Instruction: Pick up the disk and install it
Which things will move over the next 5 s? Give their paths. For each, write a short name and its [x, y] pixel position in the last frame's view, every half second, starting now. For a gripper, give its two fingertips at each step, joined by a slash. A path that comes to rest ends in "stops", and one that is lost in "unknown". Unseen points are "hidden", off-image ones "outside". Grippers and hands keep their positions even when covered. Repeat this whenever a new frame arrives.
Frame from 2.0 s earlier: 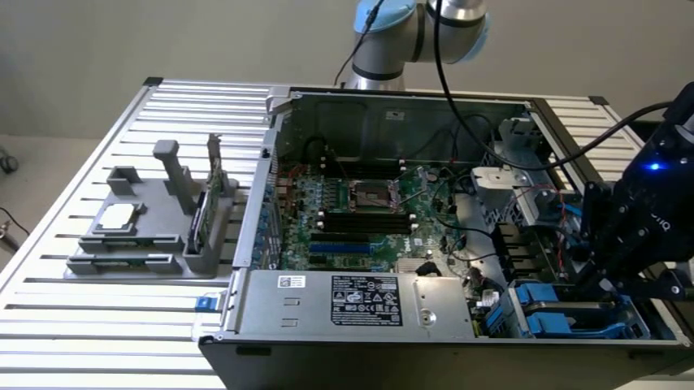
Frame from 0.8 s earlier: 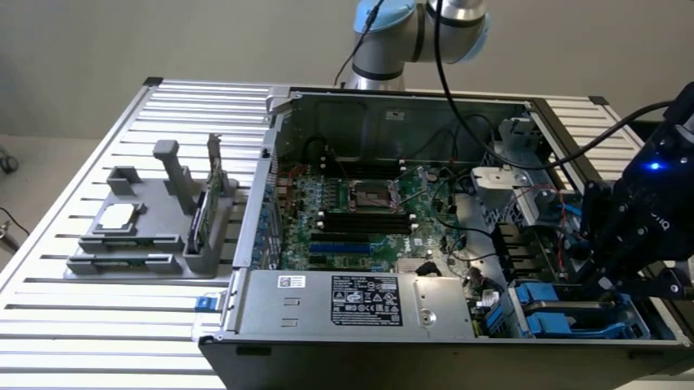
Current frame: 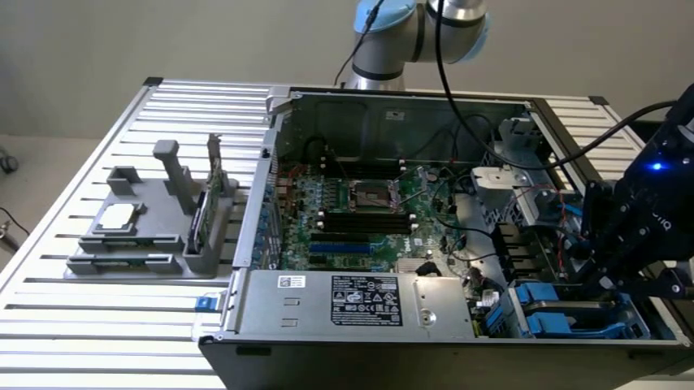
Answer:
gripper: [587, 292]/[584, 285] [585, 294]/[582, 288] [585, 294]/[582, 288] [589, 296]/[582, 283] [590, 293]/[582, 279] [582, 292]/[574, 278] [568, 292]/[560, 278] [559, 292]/[551, 278] stops

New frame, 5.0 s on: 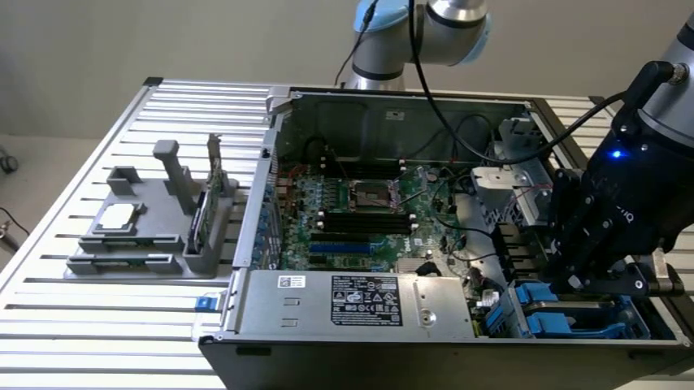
gripper: [559, 292]/[551, 278] [556, 288]/[549, 274] [555, 278]/[548, 264] [557, 267]/[550, 253] [564, 259]/[556, 246] [572, 257]/[564, 244] [578, 257]/[570, 244] [581, 258]/[573, 244] stops

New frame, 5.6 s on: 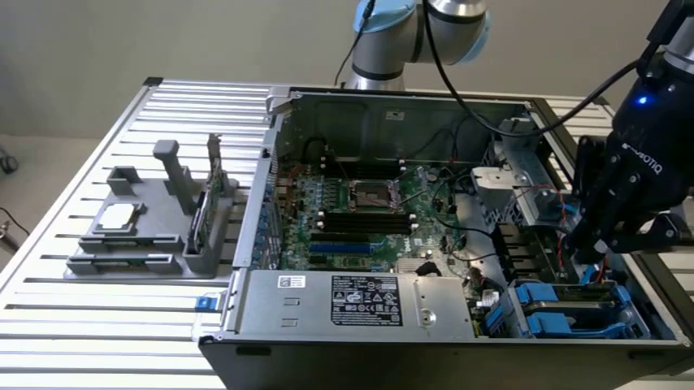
gripper: [584, 264]/[576, 251] [582, 268]/[574, 255] [578, 266]/[574, 260] [578, 267]/[574, 262] [577, 272]/[574, 266] [574, 277]/[571, 271] [575, 281]/[572, 276] stops

